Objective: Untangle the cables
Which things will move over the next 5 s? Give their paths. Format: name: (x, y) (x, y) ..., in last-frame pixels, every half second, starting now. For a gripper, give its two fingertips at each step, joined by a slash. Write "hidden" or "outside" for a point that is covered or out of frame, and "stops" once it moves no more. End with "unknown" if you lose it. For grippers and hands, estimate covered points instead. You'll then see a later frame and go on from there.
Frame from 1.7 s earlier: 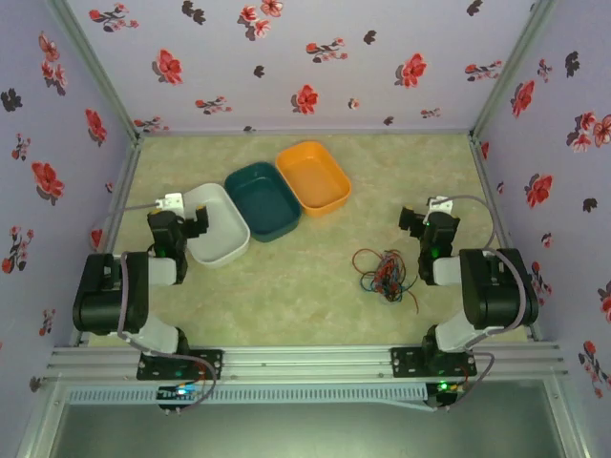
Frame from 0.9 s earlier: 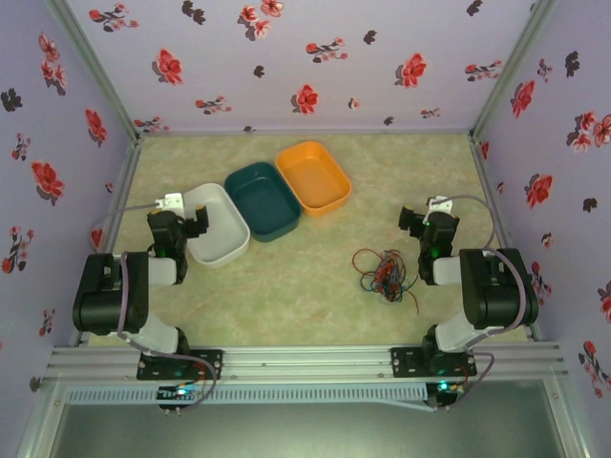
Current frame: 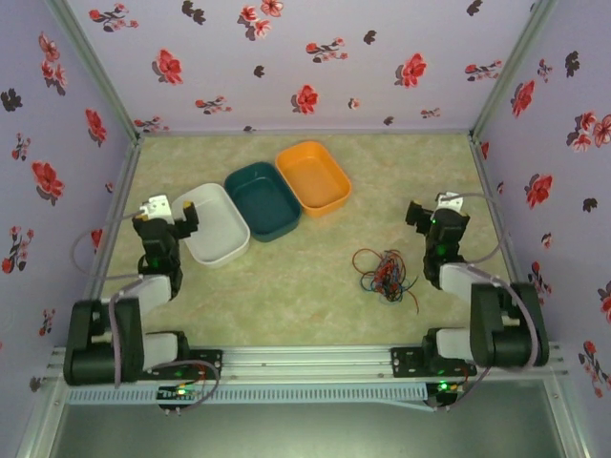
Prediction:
tangled cable bundle: (388, 276) (388, 276) (388, 276) (383, 274) (372, 270) (348, 258) (340, 253) stops
red cable: (386, 272) (386, 272) (386, 272) (382, 270) (371, 264) (348, 253) (341, 248) (345, 247) stops
red cable: (382, 270) (382, 270) (382, 270) (378, 268) (368, 262) (344, 250) (338, 245) (342, 244) stops
blue cable: (388, 280) (388, 280) (388, 280) (383, 278) (370, 273) (347, 261) (339, 255) stops
robot's left gripper: (149, 211)/(184, 203) (173, 198)/(207, 192) (262, 206)/(294, 214) (287, 212)/(317, 224) (285, 212)/(316, 223) (273, 218)/(301, 225) (285, 224)/(309, 231) (321, 234)/(339, 244) (330, 238)/(343, 246) (333, 242)/(340, 246) (334, 242)/(338, 245)
robot's right gripper: (420, 203)/(453, 211) (429, 210)/(461, 225) (407, 256)/(428, 268) (381, 268)/(392, 276) (363, 255)/(372, 262) (337, 239)/(343, 244) (362, 214)/(377, 220) (368, 226)/(380, 230) (357, 237)/(369, 239) (353, 237)/(361, 238) (353, 233)/(359, 234)

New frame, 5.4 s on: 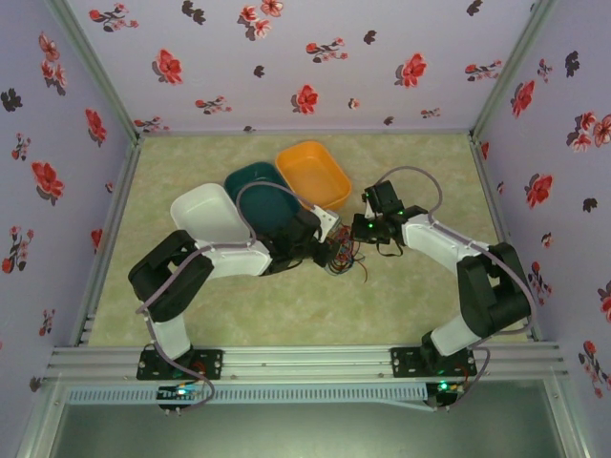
tangled cable bundle: (343, 251) (349, 242) (355, 239) (356, 253) (355, 253) (354, 254) (352, 254) (351, 255) (348, 256) (346, 257) (351, 257)
red cable: (347, 247) (353, 237) (363, 230) (363, 243) (362, 244) (360, 245) (360, 245) (363, 244) (368, 238) (373, 230) (378, 219)
red cable: (344, 245) (351, 237) (361, 231) (365, 244) stops
blue cable: (343, 255) (349, 247) (358, 245) (366, 254) (365, 254) (364, 254) (362, 254) (360, 255) stops
robot's left gripper: (334, 242)/(338, 245) (335, 243)/(336, 244) (336, 241)/(337, 242) (331, 247)/(332, 247) (326, 245)/(335, 251) (325, 241)/(336, 247) (328, 238)/(338, 243) (332, 244)/(335, 246) (333, 245)/(334, 245) (324, 248)/(325, 249) (321, 241)/(324, 242)
robot's right gripper: (356, 233)/(356, 233) (373, 223)/(374, 223) (393, 214)/(394, 214) (405, 201)/(411, 202) (387, 228)/(399, 230) (376, 229)/(388, 232) (375, 232)/(376, 232) (374, 211)/(375, 211) (383, 185)/(384, 185) (409, 161)/(410, 161) (425, 141)/(426, 141)

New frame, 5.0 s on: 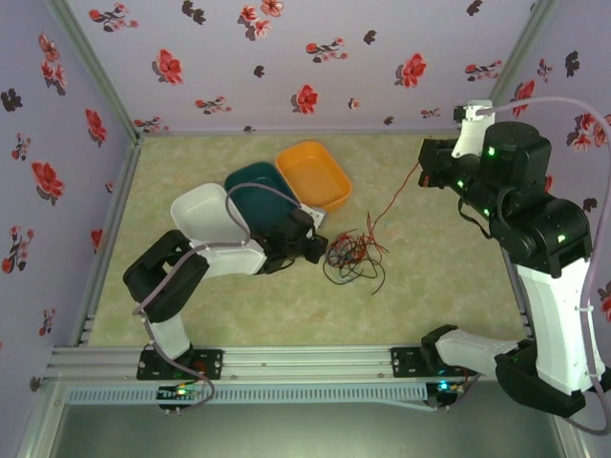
red cable: (378, 219) (385, 209) (395, 194) (406, 178) (414, 159) (417, 133) (420, 107) (387, 132) (377, 126) (368, 131) (348, 143)
red cable: (362, 245) (365, 250) (368, 250) (370, 249) (373, 246) (379, 241) (384, 236) stops
blue cable: (357, 253) (360, 253) (362, 253) (364, 254) (366, 253) stops
robot's left gripper: (321, 241)/(324, 242) (311, 221)/(330, 229) (324, 196)/(353, 208) (348, 207)/(374, 223) (342, 218)/(368, 235) (324, 218)/(351, 234) (326, 190)/(357, 203) (306, 192)/(338, 207) (337, 169)/(362, 191) (335, 157)/(344, 162) (323, 141)/(324, 141)
robot's right gripper: (425, 142)/(426, 142) (432, 117)/(433, 117) (452, 94)/(453, 94) (469, 60)/(470, 60) (497, 17)/(498, 17) outside outside outside outside (420, 1)/(421, 1) (402, 68)/(403, 68)

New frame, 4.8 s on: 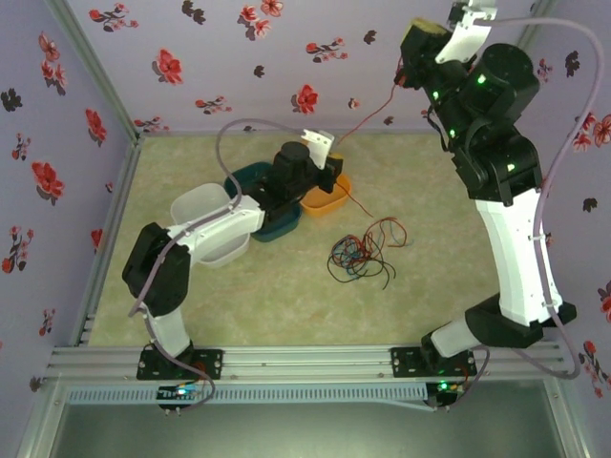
red cable: (360, 149) (331, 135) (326, 150) (321, 165) (317, 179) (316, 185) (317, 182) (317, 178) (313, 173) stops
robot's left gripper: (339, 157)/(340, 158) (317, 125)/(317, 125) (312, 132)/(313, 132) (307, 146)/(308, 146) (303, 156)/(308, 157) (298, 152)/(317, 155) (304, 142)/(321, 144) (289, 150)/(310, 152) (246, 141)/(280, 139) (235, 164)/(268, 161) (230, 170)/(264, 166)
robot's right gripper: (414, 24)/(414, 24) (363, 114)/(364, 114) (341, 142)/(341, 143) (333, 156)/(334, 157) (327, 175)/(327, 175) (338, 187)/(338, 187) (348, 168)/(349, 168) (340, 172)/(340, 172) (324, 190)/(325, 190) (320, 190)/(331, 189) (320, 179)/(330, 178)

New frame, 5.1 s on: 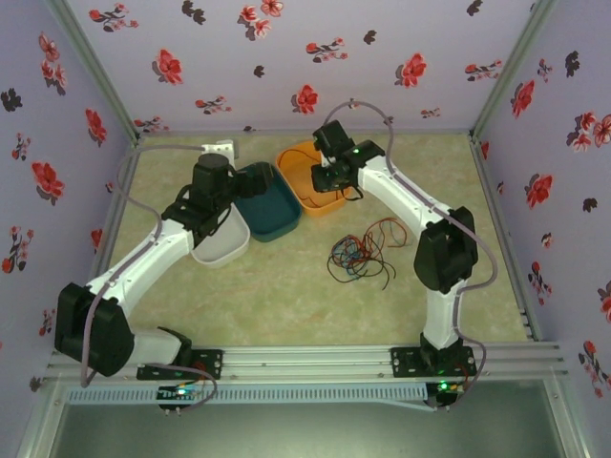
red cable: (384, 236) (384, 236) (384, 236) (384, 236) (383, 236) (387, 229) (397, 211) (408, 193) (411, 182) stops
blue cable: (369, 251) (369, 251) (369, 251) (369, 251) (369, 251) (372, 248) (377, 240) (383, 233) stops
robot's left gripper: (230, 170)/(264, 167) (230, 175)/(263, 173) (214, 188)/(249, 184) (209, 191)/(244, 186) (213, 192)/(247, 186) (218, 190)/(252, 185) (233, 188)/(264, 185) (241, 189)/(271, 188) (248, 188)/(277, 190) (328, 205)/(346, 228) (378, 197)/(391, 221)
robot's right gripper: (319, 184)/(329, 182) (319, 200)/(325, 199) (348, 212)/(355, 212) (382, 237)/(391, 240) (379, 240)/(383, 241) (397, 216)/(397, 216) (420, 187)/(420, 187) (427, 177)/(428, 177) (430, 170)/(430, 170) (420, 173)/(421, 173) (419, 173)/(419, 173)

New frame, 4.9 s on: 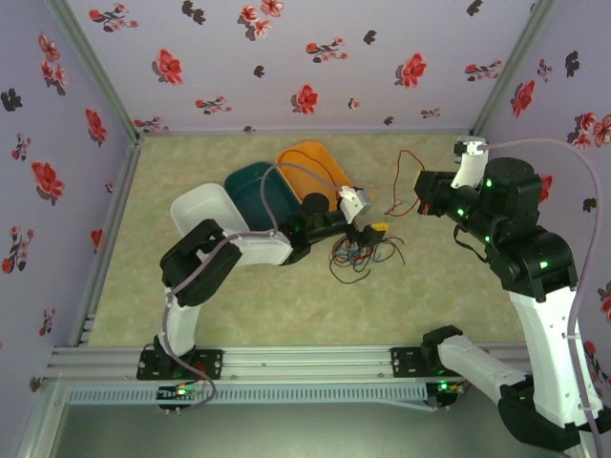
red cable: (407, 183) (409, 176) (440, 156) (432, 152) (399, 156) (362, 166) (330, 174) (327, 176) (325, 177) (319, 183) (314, 188)
blue cable: (385, 230) (380, 226) (384, 235) (398, 265) stops
robot's left gripper: (374, 199)/(388, 224) (391, 211)/(391, 212) (390, 225)/(390, 225) (374, 234)/(384, 251) (343, 216)/(364, 242) (289, 202)/(322, 220) (243, 207)/(279, 216) (233, 212)/(270, 220) stops
robot's right gripper: (419, 173)/(419, 173) (422, 165)/(423, 165) (464, 144)/(464, 144) (445, 138)/(446, 138) (409, 140)/(409, 140) (353, 148)/(354, 148) (325, 146)/(326, 145) (316, 155)/(317, 154) (314, 160)/(314, 160) (307, 166)/(307, 166) (304, 179)/(305, 179)

